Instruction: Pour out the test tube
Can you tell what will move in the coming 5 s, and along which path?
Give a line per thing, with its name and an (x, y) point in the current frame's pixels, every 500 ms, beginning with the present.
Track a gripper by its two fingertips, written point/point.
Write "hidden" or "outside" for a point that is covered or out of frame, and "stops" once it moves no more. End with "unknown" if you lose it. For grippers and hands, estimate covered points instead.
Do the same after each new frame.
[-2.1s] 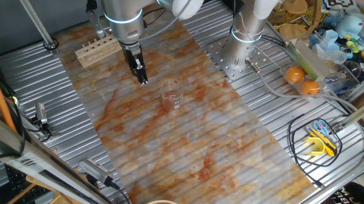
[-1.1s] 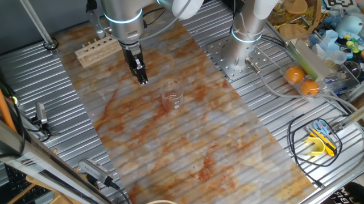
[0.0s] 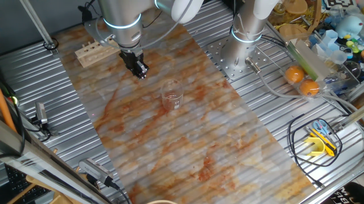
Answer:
gripper: (140, 79)/(135, 74) (138, 76)/(138, 76) (138, 76)/(138, 76) (137, 76)/(137, 76) (135, 72)/(135, 72) (132, 67)/(132, 67) (124, 63)/(124, 63) (122, 62)/(122, 62) stops

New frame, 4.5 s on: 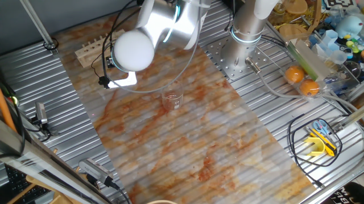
gripper: (121, 63)/(121, 63) (121, 62)/(121, 62) (119, 56)/(119, 56) (112, 45)/(112, 45) (102, 47)/(102, 47) (106, 42)/(103, 44) (109, 40)/(105, 42) (113, 37)/(109, 38) (115, 38)/(111, 38) stops

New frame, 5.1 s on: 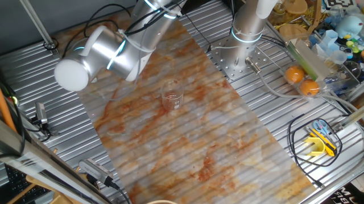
gripper: (116, 39)/(112, 39) (119, 38)/(110, 39) (120, 38)/(112, 38) (120, 38)/(111, 38) (120, 38)/(111, 38) (120, 36)/(111, 36) (118, 36)/(109, 36) (118, 35)/(109, 36) (119, 38)/(110, 38) (121, 45)/(112, 45) (122, 57)/(113, 55)

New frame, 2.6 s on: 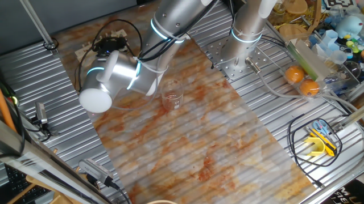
gripper: (120, 36)/(111, 37) (118, 35)/(109, 36) (118, 35)/(110, 36) (119, 38)/(110, 38) (121, 44)/(112, 44) (122, 55)/(113, 53) (119, 69)/(111, 65) (111, 81)/(104, 76) (101, 89)/(96, 82) (93, 92)/(89, 85) (89, 93)/(86, 86)

